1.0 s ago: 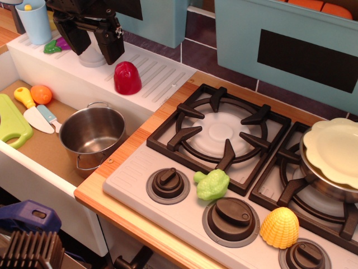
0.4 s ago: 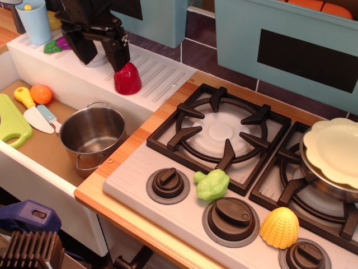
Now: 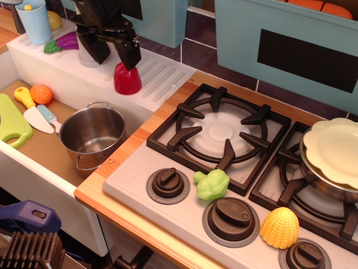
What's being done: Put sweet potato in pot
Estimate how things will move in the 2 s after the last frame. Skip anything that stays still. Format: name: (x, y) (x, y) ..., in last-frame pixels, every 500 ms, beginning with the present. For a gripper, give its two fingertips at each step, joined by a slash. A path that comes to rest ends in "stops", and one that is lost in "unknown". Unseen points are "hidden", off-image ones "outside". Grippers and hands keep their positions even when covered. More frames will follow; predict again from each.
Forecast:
black robot gripper: (101, 63)/(129, 70) (113, 67)/(140, 73) (119, 78)/(144, 82) (117, 79)/(142, 83) (114, 80)/(139, 84)

